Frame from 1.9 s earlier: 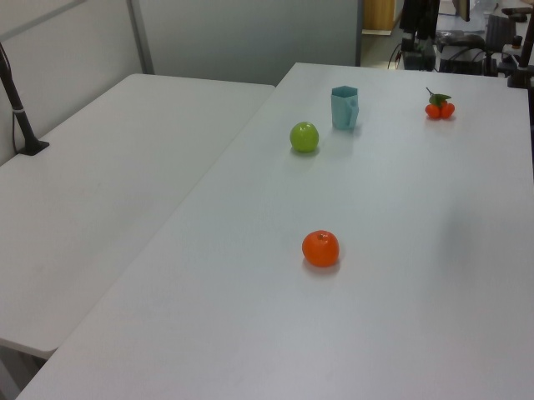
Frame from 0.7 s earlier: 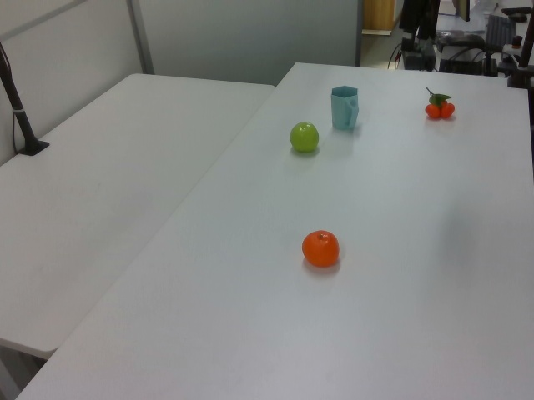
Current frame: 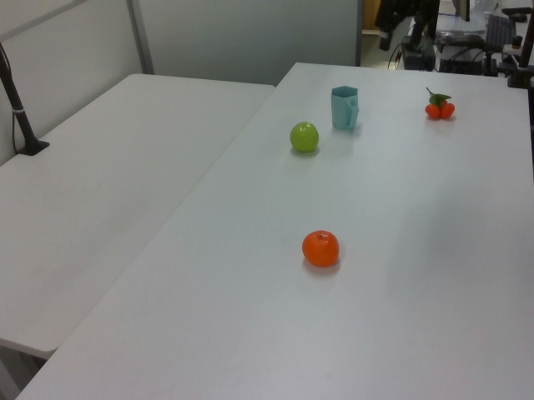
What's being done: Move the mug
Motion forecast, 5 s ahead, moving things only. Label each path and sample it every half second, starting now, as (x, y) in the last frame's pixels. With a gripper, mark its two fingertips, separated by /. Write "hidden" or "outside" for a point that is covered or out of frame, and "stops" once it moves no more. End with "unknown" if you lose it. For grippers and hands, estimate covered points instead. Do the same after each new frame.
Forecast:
teal hexagonal mug: (345, 107) (345, 107) (345, 107) (345, 107) (345, 107) (345, 107) (345, 107) (346, 107) (347, 107) (346, 106) (343, 80)
gripper: (413, 43)/(384, 49) (396, 43)/(364, 46) (386, 55)/(355, 57) (384, 72)/(354, 73) (381, 93)/(352, 96) (376, 108)/(349, 112) (371, 115)/(346, 121) (367, 117)/(347, 121) (360, 119)/(352, 121) (359, 118)/(352, 120) (355, 101)/(348, 102)

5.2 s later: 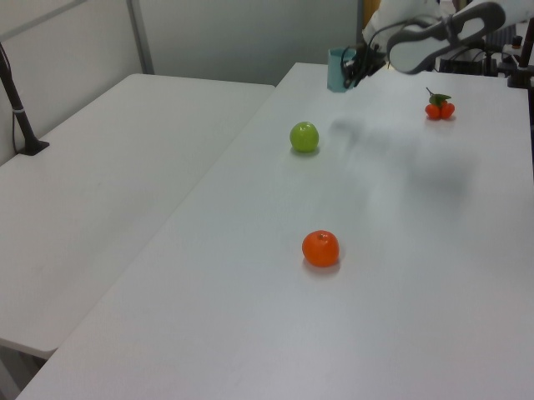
teal hexagonal mug: (341, 70) (346, 48) (360, 55) (379, 85) (401, 120) (407, 148) (403, 164) (401, 170) stops
gripper: (353, 85)/(347, 86) (359, 57)/(352, 58) (377, 59)/(371, 61) (402, 89)/(398, 92) (428, 121)/(426, 125) (433, 150)/(432, 154) (427, 166)/(425, 171) (419, 173)/(418, 178) (428, 181)/(424, 191) (433, 170)/(426, 189) (424, 128)/(417, 146)

